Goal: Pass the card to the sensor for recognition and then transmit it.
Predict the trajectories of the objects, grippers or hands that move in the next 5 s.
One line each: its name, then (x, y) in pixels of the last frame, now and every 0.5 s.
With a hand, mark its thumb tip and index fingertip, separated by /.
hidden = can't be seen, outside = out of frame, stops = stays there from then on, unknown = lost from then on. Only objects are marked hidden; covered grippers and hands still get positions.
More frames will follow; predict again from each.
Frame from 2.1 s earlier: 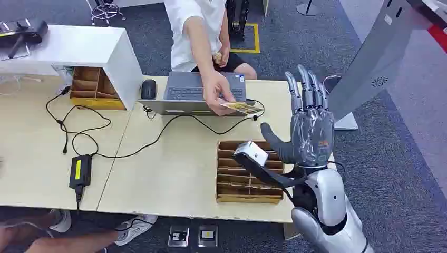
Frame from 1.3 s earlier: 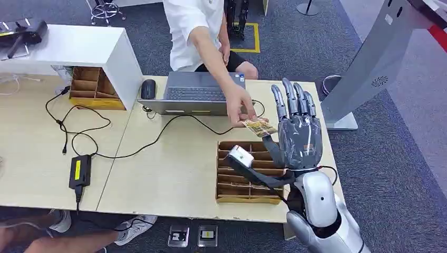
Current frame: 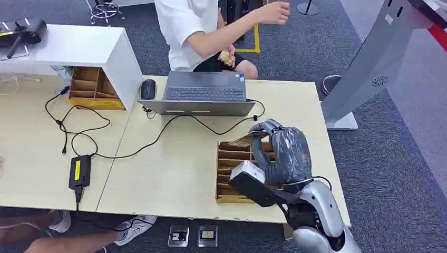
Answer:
yellow printed card: (245, 139) (234, 150) (255, 157) (274, 165) (285, 175) (295, 183) (297, 191) (295, 200) (300, 201) (313, 201) (317, 201)
robot hand: (256, 138)/(251, 131) (249, 147)/(244, 139) (267, 157)/(267, 148) (284, 166)/(287, 157) (294, 176)/(298, 167) (304, 184)/(308, 176) (305, 192)/(309, 183) (302, 200)/(305, 189) (307, 201)/(307, 190) (320, 201)/(322, 192) (323, 201)/(326, 193)
human hand on the left: (285, 7)/(289, 6) (237, 50)/(240, 57) (236, 50)/(237, 57) (234, 49)/(235, 57) (235, 45)/(236, 52) (234, 41)/(235, 49) (234, 37)/(236, 44) (233, 31)/(237, 39) (236, 28)/(239, 36) (234, 47)/(234, 58) (231, 54)/(229, 66)
human hand on the right: (227, 53)/(229, 65) (230, 54)/(233, 62) (229, 54)/(231, 62) (227, 53)/(228, 62) (226, 50)/(227, 60) (226, 48)/(227, 57) (226, 46)/(227, 55) (226, 45)/(226, 55) (229, 45)/(228, 56) (227, 54)/(227, 63) (226, 58)/(224, 68)

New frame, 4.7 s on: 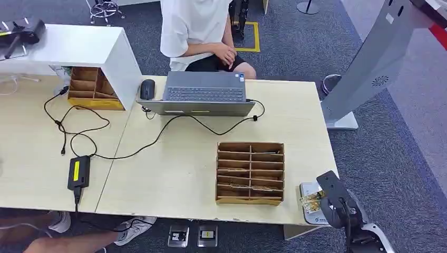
human hand on the left: (234, 52)/(231, 65) (230, 55)/(227, 66) (228, 52)/(225, 62) (230, 52)/(228, 63) (233, 53)/(231, 64) (233, 44)/(233, 53) (233, 34)/(235, 41) (232, 34)/(235, 42) (232, 42)/(234, 50) (229, 50)/(229, 60) (221, 57)/(219, 68)
human hand on the right: (227, 57)/(225, 66) (226, 59)/(223, 69) (223, 61)/(219, 70) (225, 58)/(222, 68) (227, 56)/(226, 66) (227, 51)/(226, 61) (226, 46)/(226, 56) (225, 44)/(225, 53) (226, 48)/(226, 56) (224, 55)/(222, 63) (219, 61)/(214, 69)

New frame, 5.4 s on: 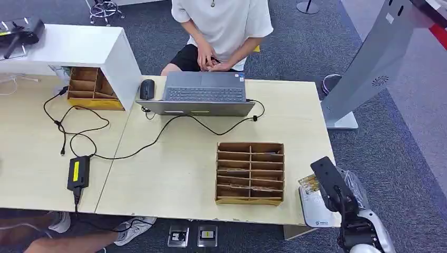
yellow printed card: (314, 182) (304, 170) (294, 158) (284, 146) (275, 129) (274, 103) (260, 83) (222, 36) hidden hidden hidden
robot hand: (323, 184)/(325, 175) (313, 171)/(317, 161) (306, 156)/(307, 147) (300, 143)/(296, 135) (290, 126)/(287, 118) (285, 104)/(285, 95) (273, 101)/(279, 83) (257, 112)/(286, 74) (271, 125)/(293, 82) (292, 138)/(298, 94) (305, 145)/(304, 100)
human hand on the left: (213, 59)/(210, 68) (205, 33)/(202, 46) (215, 54)/(211, 67) (234, 98)/(228, 114) (251, 109)/(245, 131) (264, 102)/(266, 113) (249, 80)/(256, 88) (216, 35)/(222, 41) (218, 35)/(221, 41) (229, 48)/(231, 55) (225, 56)/(227, 64)
human hand on the right: (214, 64)/(209, 70) (228, 53)/(224, 62) (239, 61)/(237, 71) (237, 63)/(235, 71) (238, 63)/(235, 71) (239, 64)/(236, 71) outside (227, 65)/(221, 71) (227, 61)/(223, 68) (227, 57)/(226, 65) (222, 57)/(221, 66)

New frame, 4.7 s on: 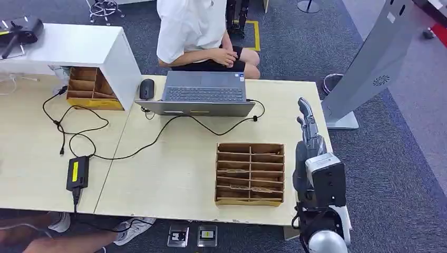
robot hand: (301, 143)/(300, 99) (308, 147)/(306, 100) (311, 149)/(308, 100) (310, 149)/(308, 101) (310, 150)/(308, 101) (311, 150)/(308, 101) (312, 150)/(309, 100) (312, 150)/(309, 99) (313, 148)/(309, 98) (313, 147)/(309, 96) (301, 147)/(306, 97)
human hand on the left: (233, 53)/(235, 60) (219, 59)/(222, 67) (209, 58)/(210, 67) (201, 54)/(198, 62) (208, 51)/(205, 61) (224, 51)/(225, 61) (234, 42)/(237, 50) (232, 44)/(236, 52) (221, 53)/(224, 62) (211, 53)/(211, 63) (208, 48)/(205, 59)
human hand on the right: (227, 55)/(228, 64) (219, 59)/(217, 67) (210, 59)/(206, 66) (201, 58)/(195, 63) (206, 56)/(201, 63) (221, 54)/(219, 64) (229, 51)/(229, 61) (228, 53)/(228, 63) (219, 57)/(217, 66) (211, 58)/(208, 67) (208, 58)/(203, 66)

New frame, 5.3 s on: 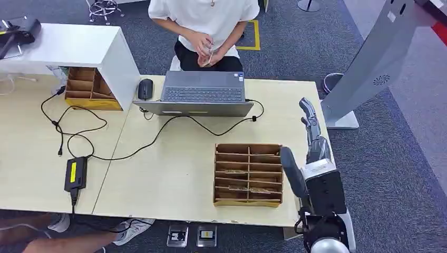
robot hand: (284, 148)/(302, 99) (262, 163)/(283, 115) (246, 174)/(267, 128) (241, 179)/(254, 135) (245, 177)/(255, 134) (253, 174)/(262, 132) (259, 171)/(269, 130) (259, 169)/(267, 132) (256, 168)/(262, 137) (255, 168)/(260, 140) (255, 168)/(258, 144)
human hand on the left: (212, 41)/(209, 53) (220, 49)/(220, 58) (227, 52)/(229, 60) (233, 49)/(235, 56) (234, 44)/(237, 51) (233, 42)/(235, 50) (227, 49)/(230, 57) (221, 55)/(223, 65) (220, 51)/(219, 63) (225, 46)/(224, 58) (231, 42)/(233, 52)
human hand on the right: (210, 58)/(203, 66) (217, 57)/(213, 66) (223, 55)/(222, 65) (227, 53)/(228, 62) (228, 52)/(230, 61) (227, 53)/(228, 63) (223, 57)/(222, 66) (218, 58)/(215, 68) (216, 55)/(213, 66) (220, 53)/(218, 63) (226, 50)/(226, 59)

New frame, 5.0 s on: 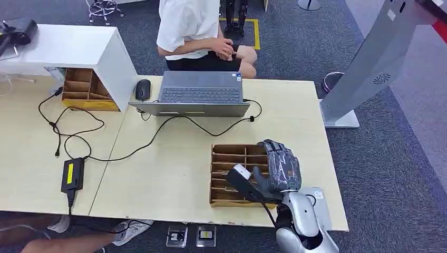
yellow printed card: (265, 152) (265, 152) (265, 156) (268, 155) (278, 145) (284, 122) (275, 86) (250, 69) (234, 70) (225, 61) (217, 53)
robot hand: (255, 168)/(258, 144) (256, 168)/(260, 150) (259, 163)/(262, 152) (263, 157)/(265, 150) (275, 146)/(275, 140) (285, 124)/(286, 118) (277, 88)/(277, 82) (253, 73)/(252, 64) (242, 82)/(238, 64) (258, 115)/(252, 82) (273, 149)/(267, 99)
human hand on the left: (231, 42)/(233, 52) (233, 40)/(234, 49) (229, 45)/(230, 55) (221, 50)/(222, 61) (212, 49)/(210, 60) (212, 43)/(209, 55) (223, 45)/(218, 61) (245, 55)/(230, 80) (228, 66)/(226, 74) (221, 58)/(219, 66) (215, 49)/(212, 58)
human hand on the right: (226, 50)/(226, 59) (227, 49)/(228, 57) (225, 53)/(225, 63) (218, 58)/(216, 67) (208, 59)/(204, 68) (207, 58)/(201, 67) (210, 58)/(205, 67) (215, 55)/(212, 65) (218, 55)/(216, 65) stops

